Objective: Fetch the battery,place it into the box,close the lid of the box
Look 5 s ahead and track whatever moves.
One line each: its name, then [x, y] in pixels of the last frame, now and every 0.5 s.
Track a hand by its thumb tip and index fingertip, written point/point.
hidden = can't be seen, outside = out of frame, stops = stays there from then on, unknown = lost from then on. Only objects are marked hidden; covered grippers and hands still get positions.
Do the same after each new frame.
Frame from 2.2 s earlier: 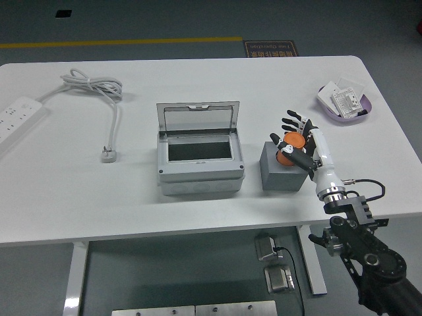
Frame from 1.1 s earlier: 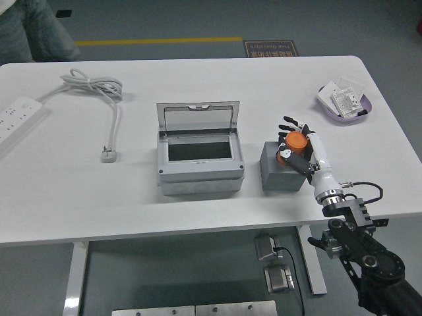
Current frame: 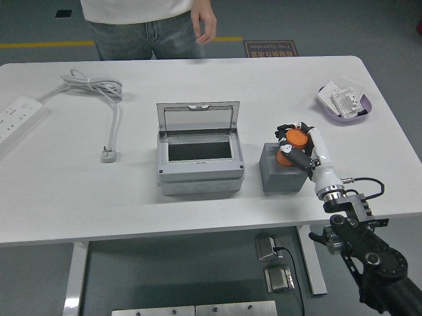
orange cylindrical battery: [291, 147] [289, 136] [263, 127] [250, 127] [245, 129] [228, 127] [219, 128] [218, 128] [219, 127] [214, 127] [208, 153]
five-fingered robot hand: [282, 141]/[278, 128] [280, 130]/[274, 118] [249, 128]/[242, 117] [233, 128]/[226, 120] [227, 132]/[220, 124] [209, 134]/[202, 125] [199, 135]/[191, 128] [198, 136]/[191, 129] [200, 136]/[193, 129] [194, 136]/[186, 127] [185, 138]/[185, 124]
human hand on the right: [198, 36]/[198, 42] [194, 101]/[210, 103] [186, 113]/[187, 128] [184, 107]/[189, 111] [178, 94]/[175, 99] [191, 104]/[193, 118] [189, 99]/[193, 115] [189, 95]/[193, 117] [189, 93]/[193, 118] stops

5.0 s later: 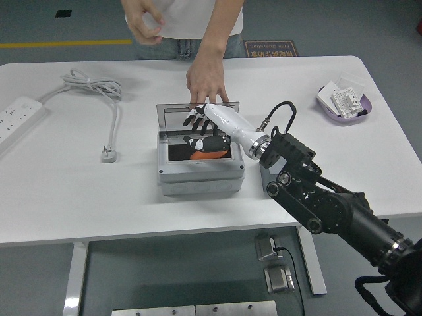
five-fingered robot hand: [185, 138]/[185, 124] [182, 139]/[184, 124] [178, 130]/[182, 117] [190, 97]/[195, 85] [207, 78]/[216, 69] [213, 80]/[223, 75] [210, 83]/[221, 81] [208, 92]/[219, 91] [200, 102]/[209, 100] [190, 111]/[200, 109] [186, 118]/[196, 115]
human hand on the left: [162, 22]/[159, 30] [163, 64]/[155, 69] [157, 73]/[149, 76] stops

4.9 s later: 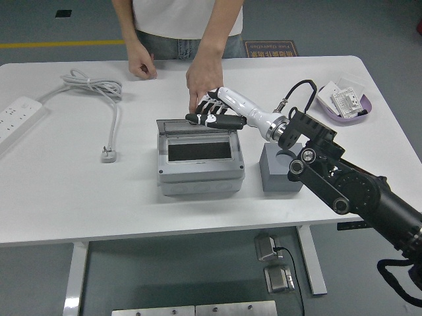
transparent hinged box lid: [198, 126] [198, 128] [198, 131] [197, 132] [198, 136] [198, 139] [198, 143] [198, 148] stops
five-fingered robot hand: [186, 117]/[196, 115] [185, 121]/[195, 118] [183, 126]/[193, 122] [181, 129]/[191, 124] [178, 137]/[188, 130] [178, 141]/[188, 133] [179, 145]/[189, 138] [186, 146]/[196, 138] [208, 123]/[218, 118] [262, 97]/[268, 93] [347, 61]/[349, 46]
human hand on the right: [189, 91]/[193, 123] [189, 91]/[193, 122] [189, 92]/[193, 122] [189, 92]/[193, 122] [189, 92]/[193, 122] [186, 93]/[193, 123] [177, 95]/[193, 125] [140, 95]/[162, 118] [0, 69]/[3, 78] outside outside
human hand on the left: [155, 76]/[148, 76] [155, 76]/[148, 76] [154, 75]/[147, 75] [151, 66]/[144, 65] [143, 43]/[136, 40] [127, 34]/[120, 30] outside outside outside outside outside

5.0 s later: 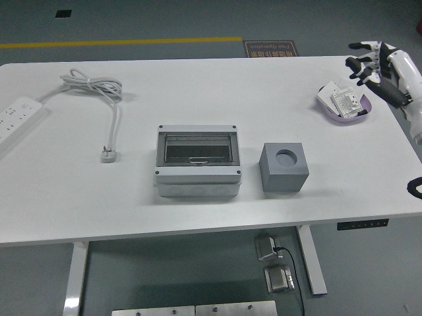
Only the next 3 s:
five-fingered robot hand: [347, 61]/[349, 46] [409, 38]/[405, 20] outside [414, 51]/[384, 42] [409, 51]/[362, 42] [404, 52]/[352, 44] [401, 53]/[352, 47]

